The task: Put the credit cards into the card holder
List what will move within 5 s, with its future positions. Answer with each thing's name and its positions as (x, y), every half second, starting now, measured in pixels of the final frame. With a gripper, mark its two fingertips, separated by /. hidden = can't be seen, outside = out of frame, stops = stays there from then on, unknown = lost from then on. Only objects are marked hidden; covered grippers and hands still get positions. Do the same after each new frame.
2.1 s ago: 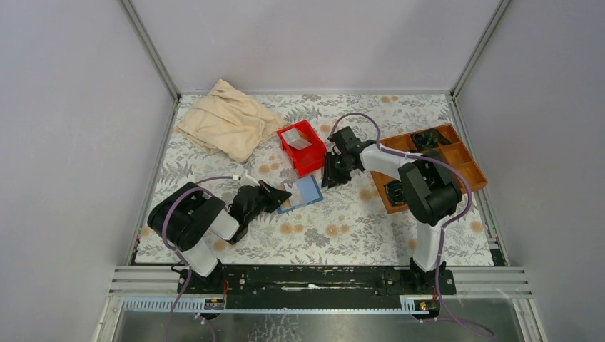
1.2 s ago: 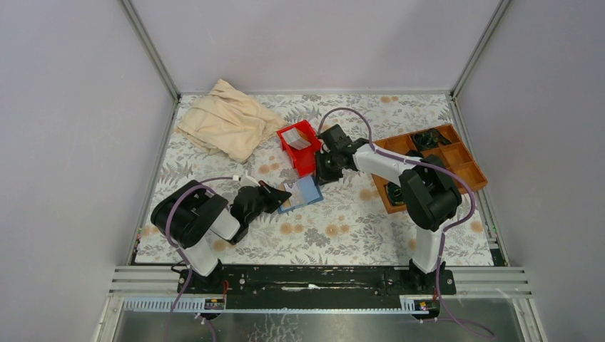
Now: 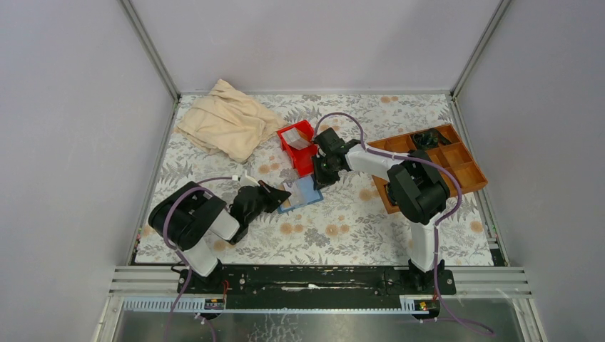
white credit card: (296, 195) (296, 195) (297, 194) (298, 194) (298, 196) (303, 194) (306, 193) (308, 194) stops
robot's left gripper: (289, 191)/(289, 191) (288, 190)/(288, 190) (289, 189)/(289, 189) (292, 192)/(292, 192) (292, 196)/(292, 196) (299, 193)/(299, 193) (304, 194)/(308, 191) (292, 203)/(299, 199) (284, 207)/(291, 203) stops
robot's right gripper: (315, 188)/(317, 188) (315, 188)/(317, 188) (315, 188)/(317, 188) (315, 188)/(317, 188) (315, 189)/(316, 188) (315, 189)/(316, 189) (315, 189)/(317, 189) (313, 189)/(317, 188) (315, 186)/(321, 186) (323, 188)/(334, 187) (323, 190)/(333, 188)

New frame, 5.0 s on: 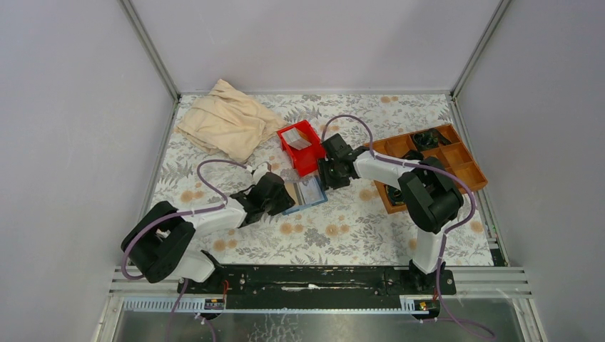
blue card holder: (303, 195) (298, 198) (293, 202) (295, 202) (298, 201) stops
robot's left gripper: (286, 205)/(293, 201) (273, 214)/(281, 210) (264, 218)/(274, 212) (268, 213)/(277, 208) (276, 210)/(284, 204) (279, 207)/(287, 201) (282, 204)/(290, 198) (287, 200)/(294, 194) (290, 195)/(297, 189) (272, 204)/(278, 201) (271, 209)/(271, 209)

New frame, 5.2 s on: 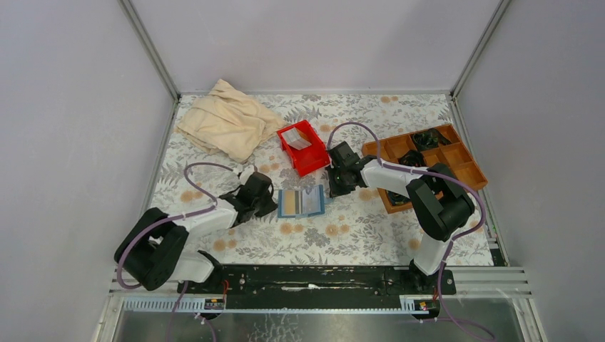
blue card holder: (302, 202) (302, 204) (302, 206) (302, 206) (302, 206) (302, 207) (301, 208) (301, 209) (304, 205) (313, 192) (316, 186)
white credit card: (312, 200) (311, 202) (311, 203) (312, 203) (312, 203) (311, 203) (310, 204) (310, 204) (312, 199) (320, 185) hidden
robot's left gripper: (276, 206)/(276, 206) (283, 210)/(283, 210) (285, 200)/(285, 200) (270, 204)/(279, 198) (278, 198)/(286, 192) (285, 198)/(292, 192) (286, 192)/(293, 186) (281, 201)/(288, 195) (273, 221)/(282, 215) (277, 221)/(285, 215) (285, 219)/(292, 212)
robot's right gripper: (332, 195)/(332, 195) (332, 195)/(332, 195) (332, 195)/(332, 195) (332, 195)/(332, 195) (333, 196)/(333, 196) (332, 195)/(332, 195) (332, 195)/(332, 195) (330, 193)/(330, 193) (326, 183)/(326, 183) (326, 172)/(326, 172) (333, 161)/(333, 161)

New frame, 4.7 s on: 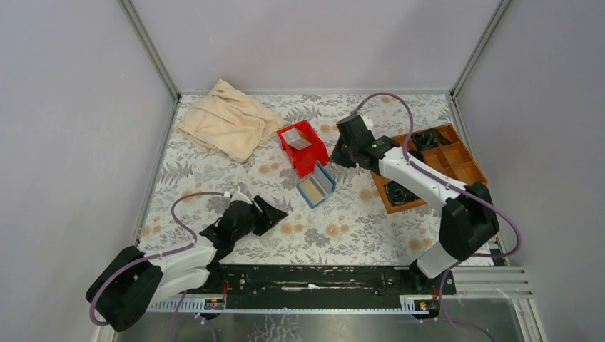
robot's left gripper: (279, 220)/(287, 213) (286, 220)/(293, 213) (289, 213)/(296, 207) (289, 201)/(297, 194) (281, 195)/(290, 188) (272, 160)/(283, 152) (285, 149)/(298, 143) (314, 158)/(326, 155) (313, 171)/(324, 168) (296, 194)/(308, 191) (290, 200)/(302, 197)
robot's right gripper: (332, 159)/(332, 159) (334, 165)/(334, 165) (313, 172)/(318, 174) (296, 170)/(305, 172) (293, 185)/(301, 188) (275, 174)/(282, 176) (319, 168)/(320, 168) (321, 183)/(321, 183) (316, 189)/(316, 189) (314, 195)/(314, 195) (315, 197)/(315, 197)

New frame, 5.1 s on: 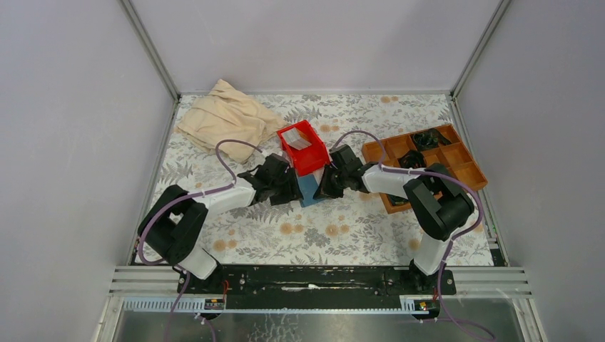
blue card holder: (309, 190) (308, 191) (309, 191) (310, 190) (310, 190) (311, 190) (310, 188) (309, 186) (307, 190) (325, 186) (346, 179)
robot's left gripper: (289, 200)/(302, 196) (292, 182)/(305, 179) (298, 191)/(305, 191) (300, 191)/(305, 191) (299, 193)/(304, 193) (301, 195)/(306, 195) (302, 194)/(306, 193) (301, 191)/(305, 191) (299, 191)/(304, 191) (295, 209)/(306, 208) (276, 206)/(287, 203)
robot's right gripper: (315, 197)/(315, 197) (314, 197)/(314, 197) (314, 197)/(314, 197) (316, 197)/(318, 197) (319, 191)/(328, 193) (315, 190)/(322, 193) (314, 190)/(319, 194) (314, 190)/(316, 191) (314, 192)/(314, 192) (327, 197)/(327, 197) (356, 177)/(356, 177)

